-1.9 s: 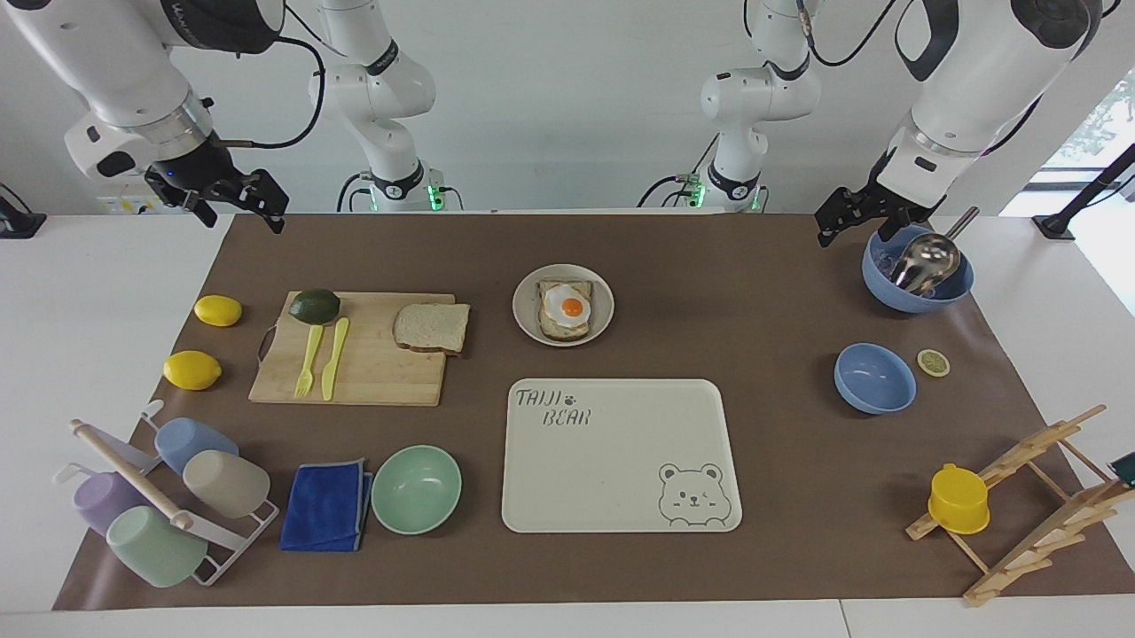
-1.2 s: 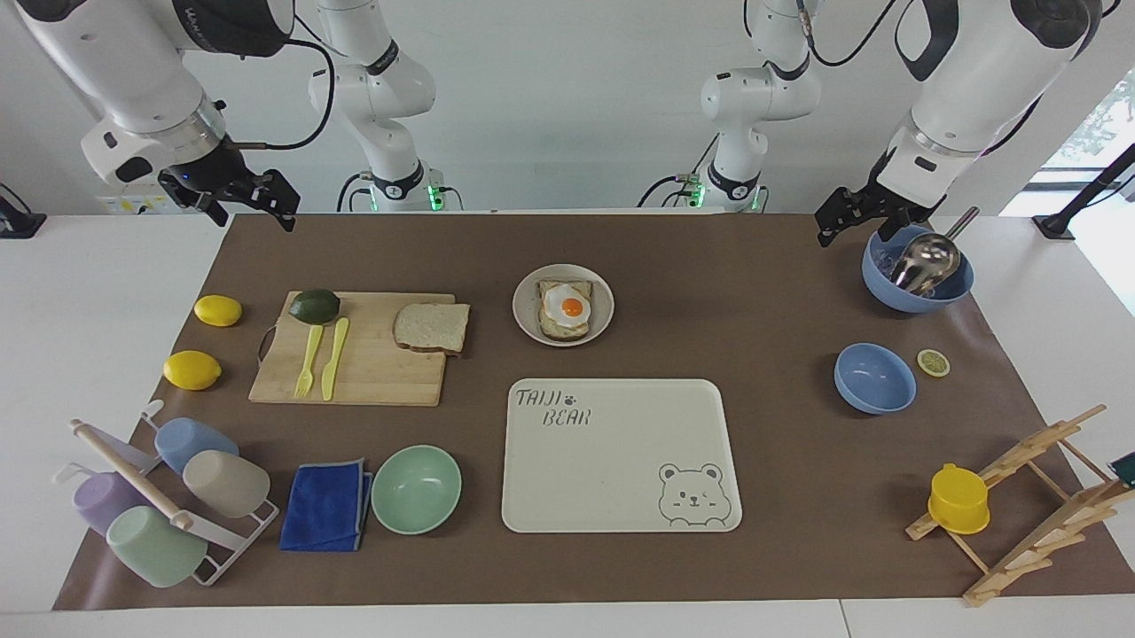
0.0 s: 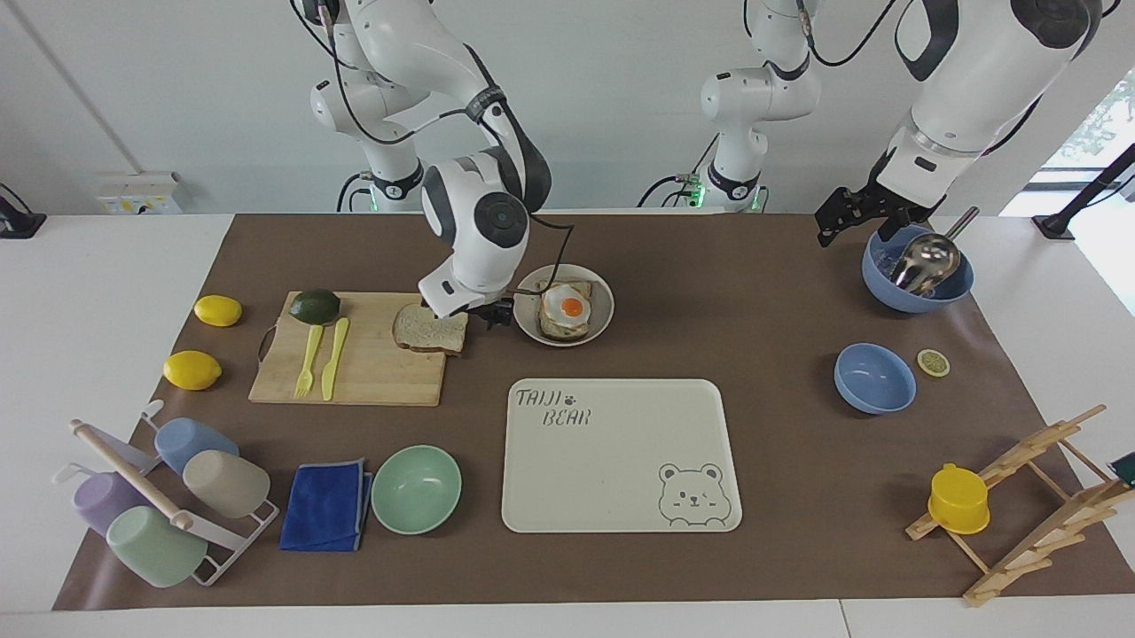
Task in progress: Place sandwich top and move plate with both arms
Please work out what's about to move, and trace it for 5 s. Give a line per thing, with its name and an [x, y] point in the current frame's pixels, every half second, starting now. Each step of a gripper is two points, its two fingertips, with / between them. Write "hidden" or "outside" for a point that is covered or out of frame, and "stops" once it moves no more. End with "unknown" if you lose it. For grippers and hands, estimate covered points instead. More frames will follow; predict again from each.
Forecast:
plain bread slice: [431, 328] [431, 328] [431, 328] [439, 324] [488, 309] [551, 303] [560, 305] stops
robot's left gripper: [827, 241]/[883, 234] [827, 241]/[883, 234] [827, 241]/[883, 234] [827, 241]/[883, 234] [827, 241]/[883, 234] [827, 241]/[883, 234] [827, 241]/[883, 234] [829, 241]/[884, 235] [809, 250]/[864, 245] [691, 255]/[741, 254] [619, 280]/[664, 282]
robot's right gripper: [441, 315]/[488, 326] [440, 322]/[484, 334] [440, 324]/[475, 331] [452, 324]/[463, 326] [508, 291]/[511, 291] [568, 286]/[572, 286] [582, 289]/[586, 289] [561, 280]/[603, 283] [413, 288]/[470, 301] [302, 237]/[367, 245] [249, 235]/[315, 241]

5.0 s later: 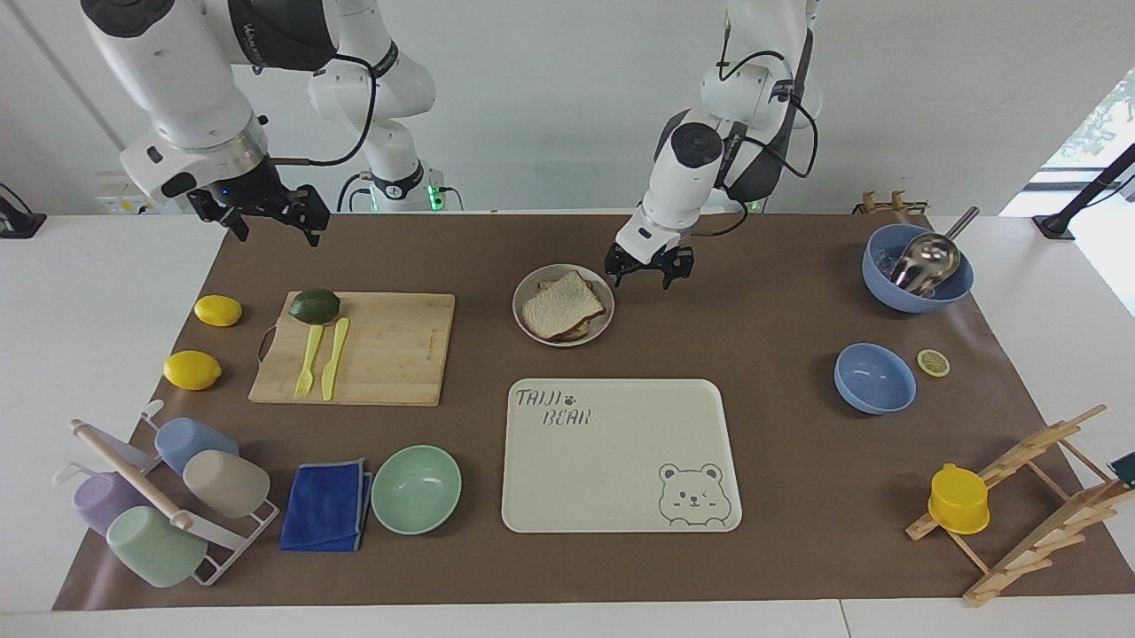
plain bread slice: [560, 307] [560, 307] [560, 307] [560, 307] [560, 307] [556, 302] [567, 317] [593, 352] [602, 415] [603, 446] [605, 450]
round beige plate: [564, 305] [564, 305] [564, 305] [564, 305] [564, 305] [561, 303] [574, 313] [597, 348] [606, 407] [605, 440] [607, 445]
bread slice with fried egg: [564, 308] [564, 308] [564, 308] [564, 308] [564, 308] [561, 308] [572, 320] [597, 355] [604, 416] [603, 448] [606, 451]
robot's left gripper: [618, 282]/[663, 283] [601, 289]/[640, 292] [597, 290]/[625, 291] [596, 292]/[618, 293] [598, 294]/[608, 294] [603, 297]/[606, 297] [621, 301]/[623, 301] [650, 328]/[653, 328] [658, 391]/[660, 391] [656, 418]/[658, 417] [658, 422]/[660, 422]
robot's right gripper: [247, 236]/[313, 241] [227, 233]/[292, 236] [221, 227]/[285, 230] [222, 228]/[287, 231] [202, 223]/[266, 228] [182, 222]/[248, 225] [181, 221]/[247, 223] [190, 223]/[255, 223] stops

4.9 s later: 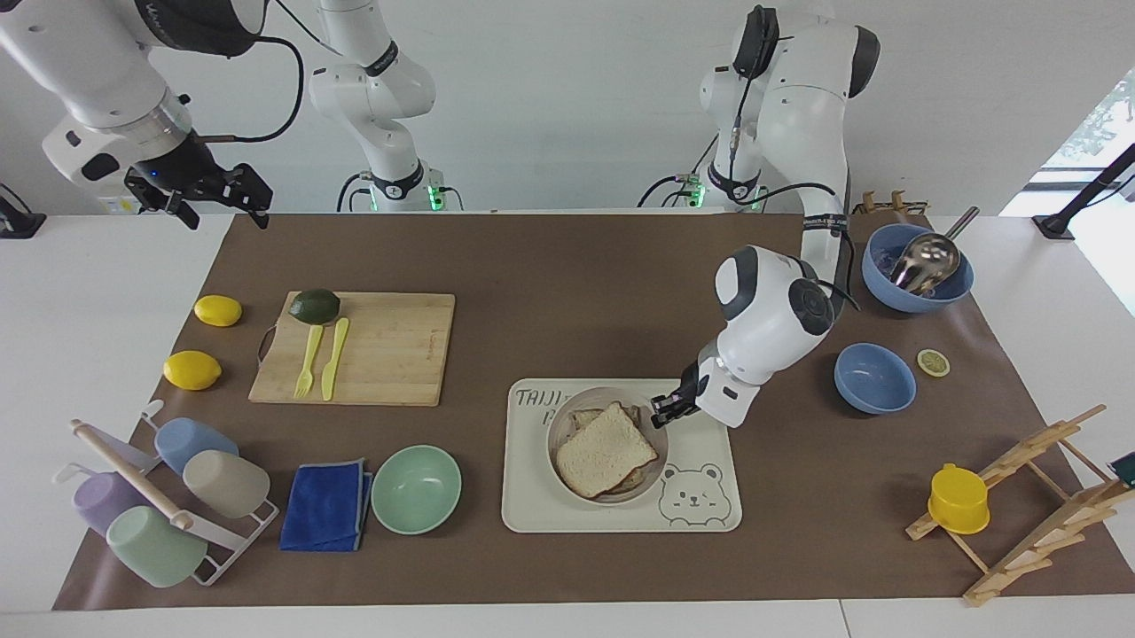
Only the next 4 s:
robot's left gripper: [658, 422]/[660, 421] [661, 423]/[669, 422] [688, 422]/[729, 413] [762, 359]/[812, 350] [809, 258]/[865, 246] [808, 206]/[866, 198] [824, 226]/[881, 218] [827, 237]/[884, 229] [816, 242]/[870, 236]

